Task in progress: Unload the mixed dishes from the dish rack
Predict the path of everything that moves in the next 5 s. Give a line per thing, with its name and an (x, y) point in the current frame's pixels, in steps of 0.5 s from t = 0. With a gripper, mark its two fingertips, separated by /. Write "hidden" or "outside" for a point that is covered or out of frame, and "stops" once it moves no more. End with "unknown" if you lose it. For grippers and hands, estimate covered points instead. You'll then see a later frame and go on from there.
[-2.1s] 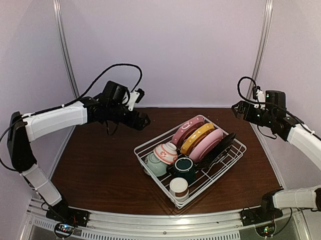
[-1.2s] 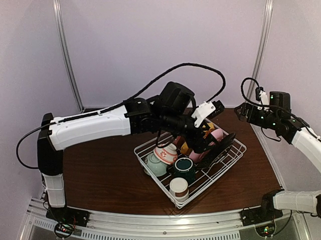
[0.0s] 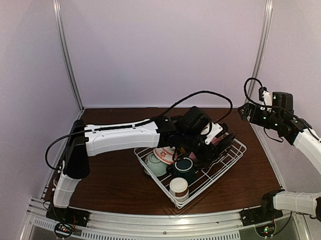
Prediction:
black-rimmed plate: (216, 151) (216, 151) (216, 151) (219, 145) (224, 128) (184, 94) (123, 93) (105, 112) (105, 124) (105, 131) (107, 131)
robot's left gripper: (212, 152)/(218, 158) (217, 155)/(218, 156) (217, 155)/(217, 156) (219, 148)/(220, 149) (225, 132)/(226, 133) (180, 90)/(181, 90) (124, 92)/(125, 92) (109, 115)/(111, 116) (113, 129)/(114, 129) (114, 129)/(115, 130) (116, 133)/(119, 135)
robot's right gripper: (238, 109)/(254, 115) (239, 110)/(255, 115) (240, 109)/(256, 115) (241, 109)/(256, 115) (246, 105)/(262, 112) (248, 101)/(263, 108) (245, 101)/(260, 108) (242, 104)/(256, 111) (240, 103)/(253, 111) (239, 104)/(252, 112) (238, 105)/(251, 113)

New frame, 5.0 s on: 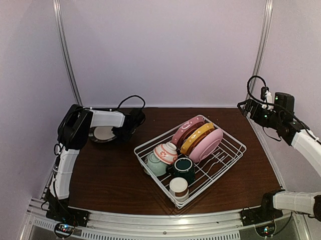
plain light pink plate: (206, 145) (206, 145) (206, 145) (206, 145) (206, 145) (206, 145) (206, 145) (209, 141) (212, 124) (189, 96) (144, 100)
robot's left gripper: (116, 132)/(120, 135) (117, 122)/(129, 128) (135, 91)/(150, 100) (187, 110)/(198, 124) (201, 136)/(209, 147) (204, 144)/(210, 151) (208, 147)/(210, 149) (210, 147)/(212, 149) (219, 128)/(221, 130) (192, 95)/(195, 96) (132, 96)/(135, 97)
robot's right gripper: (238, 105)/(251, 113) (238, 105)/(251, 113) (238, 106)/(251, 113) (238, 106)/(251, 113) (238, 108)/(251, 115) (238, 108)/(251, 115) (238, 109)/(251, 116) (238, 109)/(251, 116) (238, 109)/(251, 116) (238, 109)/(251, 115) (231, 111)/(245, 117)

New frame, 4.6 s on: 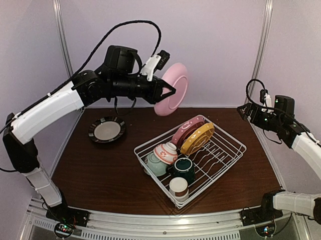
plain light pink plate: (171, 89) (134, 103) (108, 116) (104, 123) (105, 127) stops
robot's left gripper: (172, 90)/(174, 91) (125, 101)/(128, 102) (118, 117)/(121, 119) (111, 122)/(114, 123) (113, 126)/(116, 128) (112, 125)/(121, 131) (111, 126)/(122, 131) (114, 115)/(127, 121) (151, 100)/(165, 111) (190, 125)/(201, 137) (194, 135)/(202, 144)
robot's right gripper: (238, 109)/(251, 116) (230, 110)/(243, 115) stops

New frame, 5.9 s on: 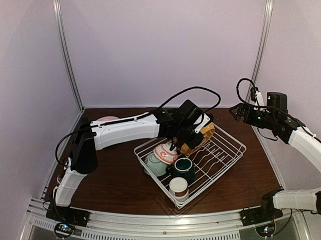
yellow dotted plate: (198, 139) (197, 140) (200, 127) (190, 97) (134, 91) (106, 114) (102, 122) (103, 124) (105, 125) stops
robot's left gripper: (197, 137)/(201, 141) (197, 138)/(200, 142) (202, 124)/(205, 127) (189, 91)/(192, 93) (127, 92)/(131, 94) (108, 108)/(112, 109) (108, 118)/(112, 121) (110, 119)/(113, 122) (110, 116)/(116, 121) (111, 117)/(122, 125) (110, 119)/(123, 125)

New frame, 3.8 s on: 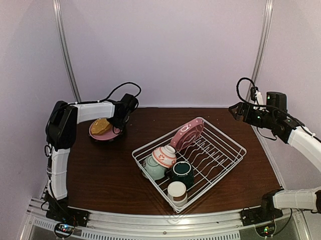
dark pink dotted plate: (187, 134) (187, 134) (187, 134) (187, 134) (187, 134) (187, 134) (187, 131) (188, 125) (188, 118) (156, 86) (113, 98)
robot's left gripper: (111, 119)/(114, 122) (110, 115)/(119, 123) (112, 119)/(124, 126) (116, 106)/(130, 112) (167, 103)/(178, 113) (189, 124)/(196, 132) (189, 132)/(191, 135) (189, 130)/(192, 133) (190, 114)/(193, 116) (157, 81)/(161, 82) (115, 96)/(119, 97)

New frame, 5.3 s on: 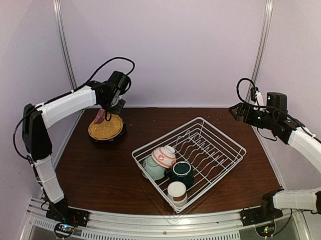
dark pink dotted plate: (104, 109) (103, 120) (103, 122) (104, 123) (105, 124) stops
robot's left gripper: (110, 103)/(113, 106) (109, 114)/(112, 117) (109, 117)/(112, 119) (109, 115)/(116, 120) (110, 117)/(122, 124) (109, 117)/(122, 123) (108, 100)/(125, 105) (133, 102)/(150, 112) (121, 99)/(140, 106) (118, 100)/(137, 106) (116, 100)/(136, 107)
robot's right gripper: (229, 109)/(243, 114) (229, 110)/(243, 115) (228, 110)/(242, 115) (228, 110)/(242, 115) (228, 110)/(242, 115) (229, 110)/(243, 115) (227, 111)/(241, 116) (210, 121)/(224, 121) (179, 141)/(192, 139) (166, 147)/(179, 146) (165, 153)/(178, 153)

